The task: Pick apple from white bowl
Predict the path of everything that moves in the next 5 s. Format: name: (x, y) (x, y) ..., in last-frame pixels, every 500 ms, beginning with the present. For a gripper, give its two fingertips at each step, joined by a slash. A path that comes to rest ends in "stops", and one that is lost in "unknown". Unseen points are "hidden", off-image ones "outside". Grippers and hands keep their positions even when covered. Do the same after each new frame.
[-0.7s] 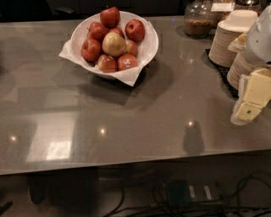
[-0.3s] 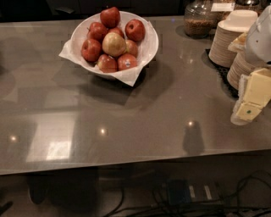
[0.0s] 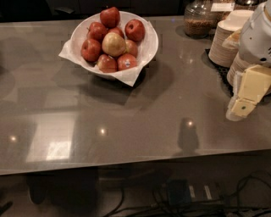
robot gripper with cream fingers: (232, 117)/(224, 45) (216, 101)/(201, 32) (189, 81)/(171, 17) (162, 65)/(143, 5) (147, 61)/(129, 3) (142, 58)/(125, 3) (138, 54)/(121, 3) (133, 56)/(117, 12) (122, 57)/(112, 25) (118, 58)/(108, 28) (116, 57)/(107, 32)

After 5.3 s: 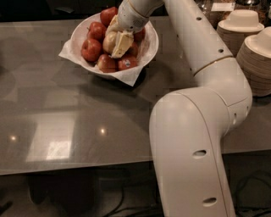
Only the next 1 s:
yellow-green apple: (115, 43) (118, 41) (122, 38)
robot gripper with cream fingers: (114, 56)/(107, 35) (119, 55)/(110, 33) (125, 52)/(113, 29)

